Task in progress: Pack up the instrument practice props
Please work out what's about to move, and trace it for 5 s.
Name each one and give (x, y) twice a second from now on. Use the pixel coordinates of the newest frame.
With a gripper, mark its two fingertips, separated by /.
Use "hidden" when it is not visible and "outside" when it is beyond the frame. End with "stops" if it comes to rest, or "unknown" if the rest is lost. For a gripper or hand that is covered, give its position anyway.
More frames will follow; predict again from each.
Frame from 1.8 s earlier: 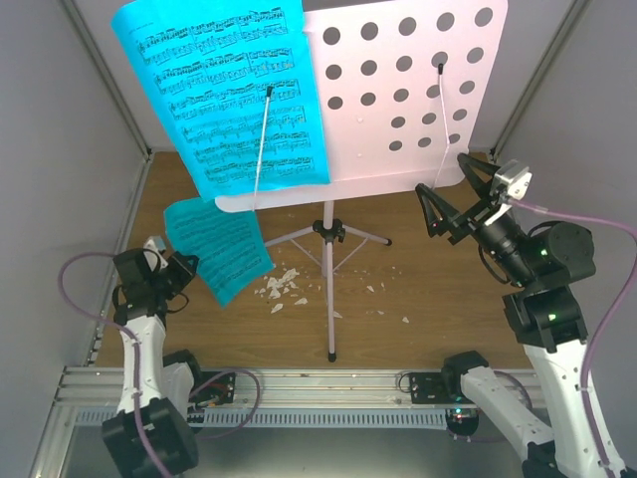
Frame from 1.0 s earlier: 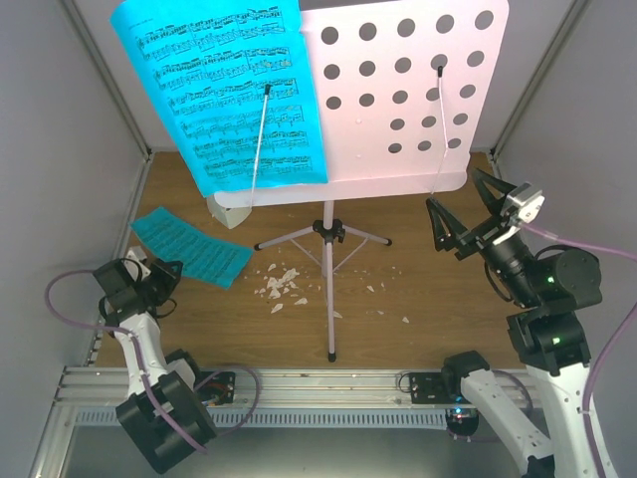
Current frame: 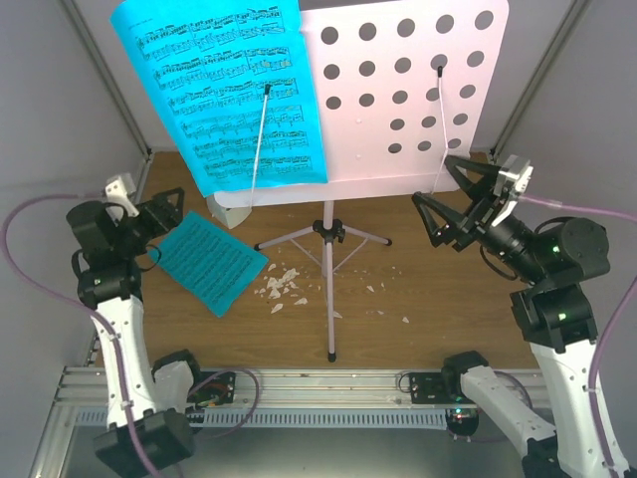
blue sheet music page: (231, 87) (232, 88) (231, 86) (231, 88) (231, 88) (231, 88) (231, 88) (234, 84) (236, 83) (238, 84) (279, 76)
robot's left gripper: (156, 202)/(180, 191) (192, 198)/(219, 196) (157, 180)/(183, 180) (170, 172)/(191, 179) (183, 166)/(201, 180) (189, 161)/(205, 174) (203, 155)/(216, 168) (220, 145)/(233, 158) (274, 157)/(288, 170) (278, 151)/(288, 159) (273, 160)/(274, 160)
robot's right gripper: (414, 194)/(445, 159) (415, 209)/(445, 176) (402, 225)/(423, 202) (395, 235)/(412, 214) (327, 269)/(341, 240) (304, 248)/(319, 203) (305, 186)/(340, 156) (309, 168)/(334, 146) (307, 161)/(327, 144) (304, 152)/(315, 142) (328, 135)/(329, 134)

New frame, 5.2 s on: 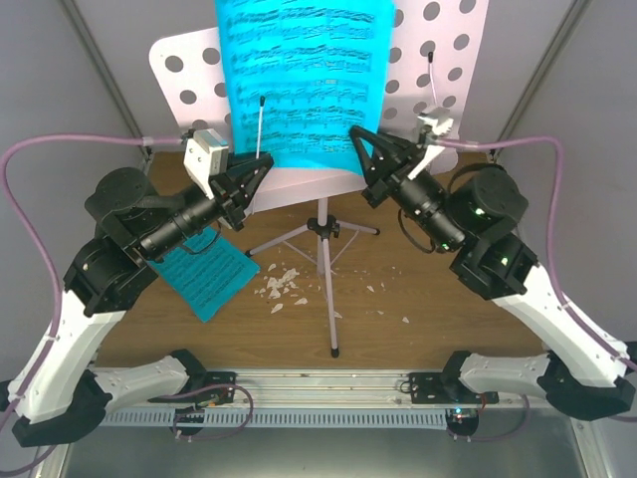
blue sheet music page: (305, 70) (401, 79) (401, 107) (362, 137) (331, 157) (314, 173) (330, 244) (300, 271) (243, 243) (208, 253) (195, 263)
robot's left gripper: (271, 159)/(272, 160) (249, 149)/(278, 174) (253, 169)/(271, 218) (277, 175)/(292, 212) (289, 189)/(294, 203) (288, 205)/(288, 205) (305, 282)/(305, 282) (280, 277)/(280, 277) (228, 250)/(228, 250) (197, 270)/(197, 269) (179, 271)/(193, 247)
robot's right gripper: (355, 128)/(356, 128) (443, 143)/(443, 143) (399, 201)/(399, 200) (376, 237)/(376, 236) (369, 239)/(369, 239) (364, 248)/(370, 225) (398, 236)/(431, 200) (406, 217)/(449, 198) (399, 214)/(442, 197) (406, 216)/(451, 200) (422, 219)/(467, 206)

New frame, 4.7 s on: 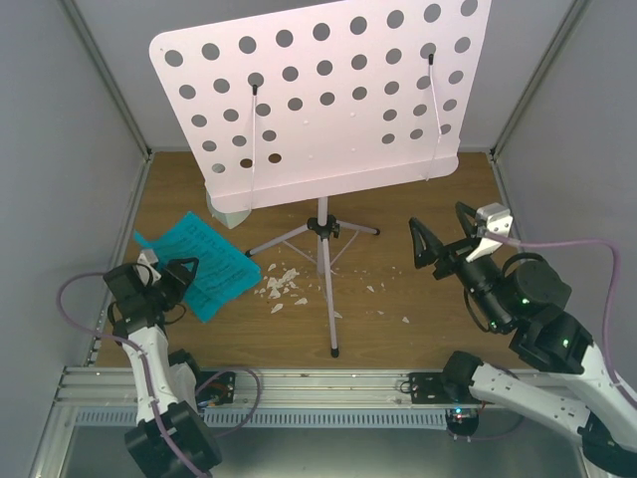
blue sheet music page: (199, 262) (191, 265) (196, 275) stops
pink tripod music stand: (324, 116) (324, 116) (324, 116) (324, 116) (324, 116) (324, 116) (329, 116) (346, 118) (353, 119) stops
robot's left gripper: (188, 274)/(196, 260) (163, 257)/(180, 233) (166, 242)/(191, 227) (273, 255)/(289, 261) (321, 271)/(338, 280) (326, 260)/(335, 263) (330, 261)/(334, 262) (332, 266)/(335, 269) (331, 261)/(339, 271) (333, 267)/(337, 272) (333, 267)/(336, 271)
robot's right gripper: (412, 219)/(457, 205) (430, 221)/(475, 209) (420, 222)/(462, 209) (375, 249)/(404, 239) (373, 240)/(390, 233) (376, 239)/(393, 230) (374, 241)/(392, 229) (365, 245)/(379, 230) (357, 241)/(365, 231) (349, 240)/(353, 235) (349, 240)/(351, 237)

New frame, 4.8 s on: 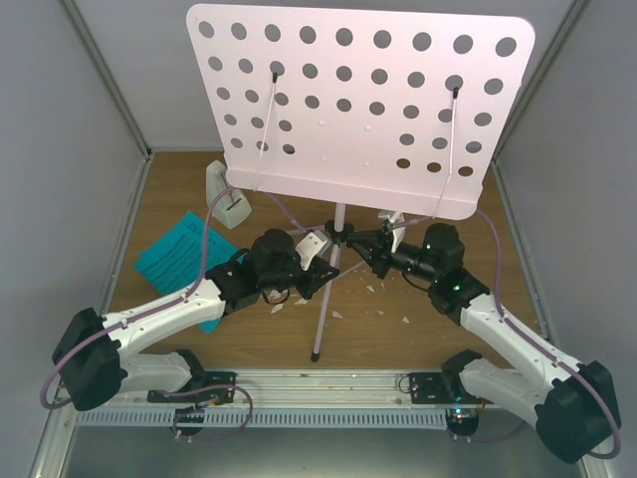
robot's right gripper: (348, 240)/(351, 237) (351, 242)/(353, 239) (348, 245)/(360, 232) (360, 255)/(381, 245) (367, 234)/(369, 244) (363, 230)/(360, 244) (355, 236)/(353, 251) (355, 236)/(352, 247) (353, 236)/(351, 246) (351, 235)/(350, 244) (353, 236)/(355, 243)

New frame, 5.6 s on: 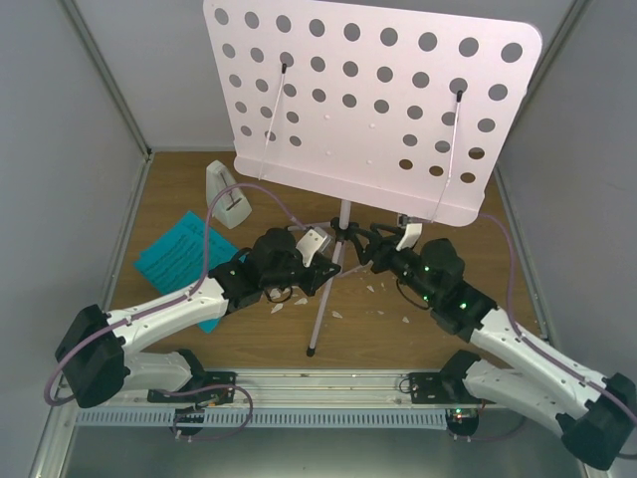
robot's right gripper: (352, 229)/(372, 225) (360, 242)/(368, 250) (362, 237)/(360, 248) (358, 234)/(357, 242) (357, 235)/(356, 240) (357, 230)/(358, 232) (361, 225)/(367, 227) (352, 228)/(360, 229) (349, 232)/(355, 233) (350, 234)/(353, 233) (347, 237)/(351, 234)

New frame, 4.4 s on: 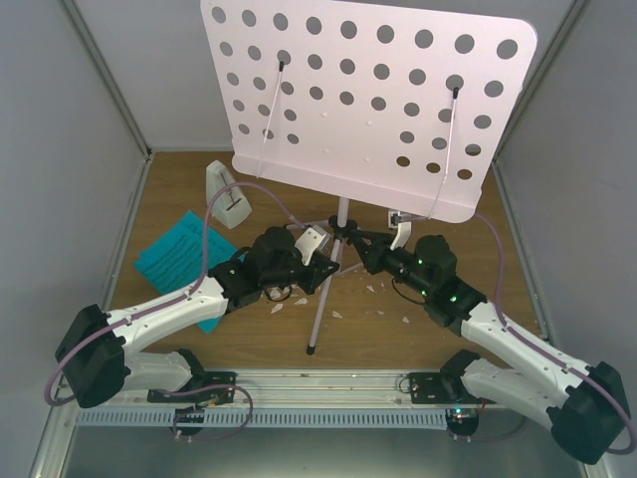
pink tripod music stand: (359, 115) (359, 115) (358, 115) (359, 115) (360, 114) (360, 114) (361, 113) (362, 111) (372, 114) (380, 119) (382, 118)
robot's left gripper: (333, 263)/(337, 265) (333, 263)/(336, 266) (333, 263)/(336, 266) (333, 263)/(337, 266) (334, 262)/(338, 265) (335, 262)/(338, 265) (336, 261)/(339, 264) (336, 260)/(339, 263) (341, 257)/(345, 260) (343, 257)/(347, 260) (348, 243)/(351, 247)
robot's right gripper: (351, 234)/(354, 233) (347, 237)/(351, 233) (342, 244)/(355, 234) (389, 233)/(410, 222) (367, 206)/(376, 186) (346, 192)/(348, 173) (335, 194)/(335, 182) (336, 188)/(336, 181) (343, 189)/(345, 181) (347, 190)/(349, 183) (347, 195)/(348, 188)

